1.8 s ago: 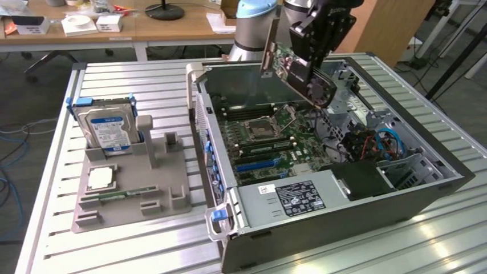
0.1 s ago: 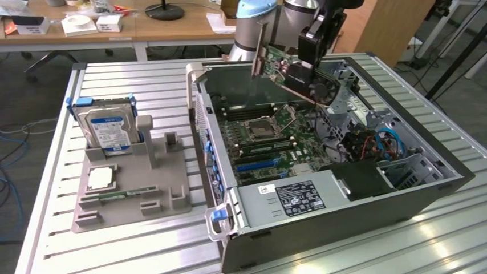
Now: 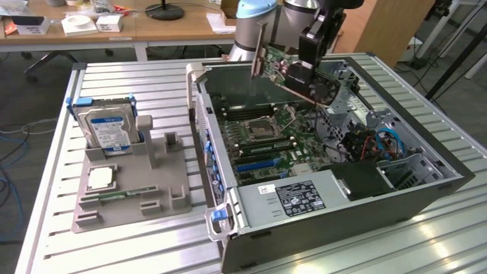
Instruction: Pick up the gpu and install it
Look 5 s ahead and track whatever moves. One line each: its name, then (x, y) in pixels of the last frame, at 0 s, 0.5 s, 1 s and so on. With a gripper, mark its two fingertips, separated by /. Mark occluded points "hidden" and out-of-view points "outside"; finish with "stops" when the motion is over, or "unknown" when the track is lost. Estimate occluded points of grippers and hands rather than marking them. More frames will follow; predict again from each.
graphics card: (295, 75) (294, 76) (293, 76) (293, 77) (293, 78) (292, 78) (292, 79) (291, 81) stops

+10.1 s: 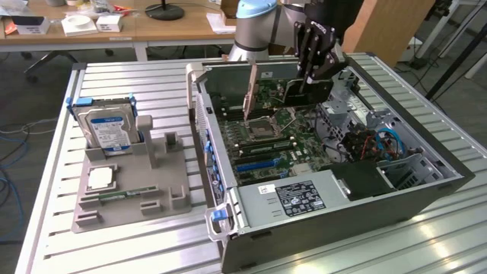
graphics card: (288, 94) (287, 96) (286, 99) (285, 102) (284, 106) (283, 109) (282, 113) (281, 116) (279, 120) (278, 123) (278, 124)
gripper: (300, 86)/(304, 92) (299, 89)/(303, 94) (299, 91)/(302, 97) (298, 94)/(301, 100) (297, 98)/(300, 103) (295, 102)/(299, 107) (294, 105)/(298, 111) (293, 109)/(296, 114) (292, 112)/(295, 118) (291, 116)/(294, 121) (290, 118)/(293, 123)

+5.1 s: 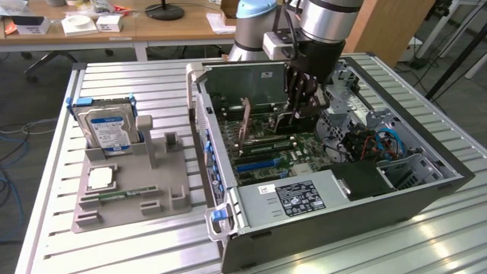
graphics card: (278, 125) (277, 126) (277, 128) (276, 131) (276, 131) (276, 133) (275, 135) (275, 136) (274, 137) stops
gripper: (290, 118)/(293, 123) (290, 119)/(293, 125) (289, 122)/(292, 127) (289, 123)/(292, 129) (287, 126)/(290, 132) (287, 126)/(290, 132) (287, 128)/(290, 134) (286, 130)/(289, 136) (286, 131)/(289, 136) stops

